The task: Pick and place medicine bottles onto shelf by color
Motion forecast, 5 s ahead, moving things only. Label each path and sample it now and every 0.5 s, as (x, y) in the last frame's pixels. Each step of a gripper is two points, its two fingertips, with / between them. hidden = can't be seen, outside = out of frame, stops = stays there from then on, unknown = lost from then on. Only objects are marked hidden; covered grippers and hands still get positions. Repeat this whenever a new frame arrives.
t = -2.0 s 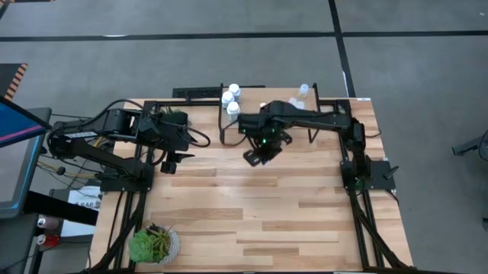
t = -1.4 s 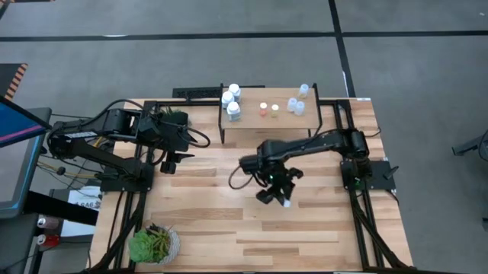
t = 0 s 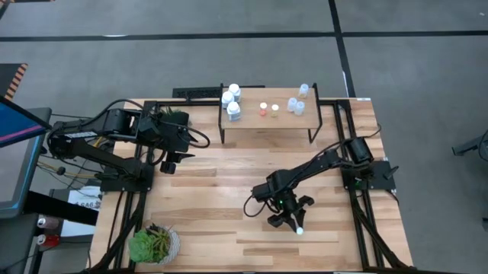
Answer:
robot's left gripper: (198, 142)/(195, 154) (198, 142)/(195, 154) (198, 142)/(195, 154) (198, 142)/(195, 154) (198, 142)/(195, 154) (198, 142)/(195, 154) (197, 142)/(196, 154) (197, 144)/(197, 156) (214, 160)/(215, 172) (213, 135)/(215, 145) (190, 130)/(193, 139)
robot's right gripper: (296, 232)/(300, 230) (297, 235)/(301, 233) (300, 235)/(304, 232) (296, 235)/(304, 231) (292, 232)/(301, 227) (291, 209)/(298, 200) (312, 207)/(321, 199) (324, 250)/(329, 241) (324, 268)/(329, 259) stops

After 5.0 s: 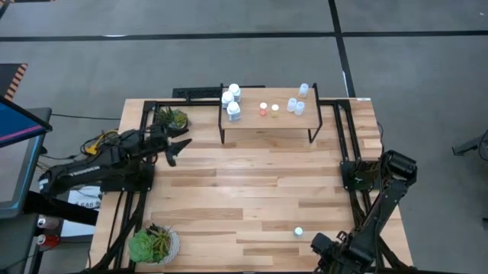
robot's left gripper: (190, 130)/(193, 139) (188, 141)/(190, 150) stops
robot's right gripper: (324, 265)/(329, 259) (326, 266)/(330, 259) (324, 265)/(328, 259) (309, 253)/(314, 247) (300, 237)/(306, 234) (297, 233)/(307, 229) (298, 234)/(309, 229) (293, 232)/(305, 226) stops

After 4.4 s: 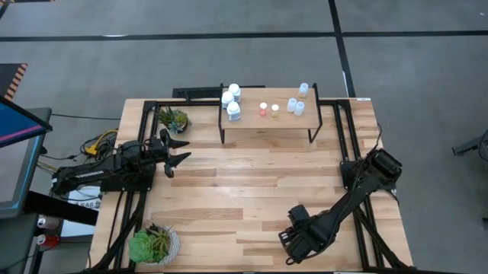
robot's right gripper: (292, 231)/(305, 225) (293, 232)/(305, 226) (295, 231)/(303, 227) (292, 227)/(297, 225) (288, 190)/(293, 188) (276, 133)/(281, 131) (266, 118)/(270, 116) stops

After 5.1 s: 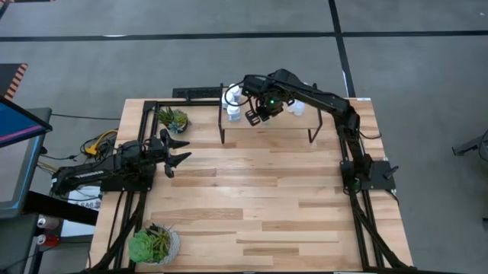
robot's right gripper: (266, 118)/(270, 115) (265, 118)/(272, 114) (261, 115)/(271, 110) (276, 94)/(285, 91) (303, 78)/(305, 78) (307, 79)/(307, 79) (303, 85)/(303, 85) (299, 91)/(299, 91) (284, 78)/(284, 77) (255, 107)/(255, 107) (250, 147)/(250, 147)

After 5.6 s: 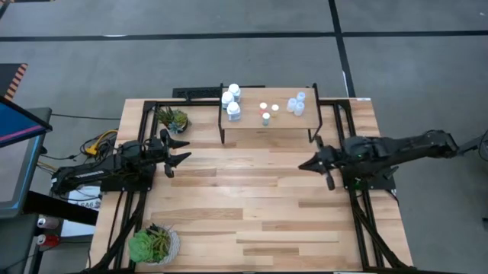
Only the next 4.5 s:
robot's right gripper: (298, 168)/(298, 168) (308, 166)/(308, 165) (304, 164)/(304, 164) stops

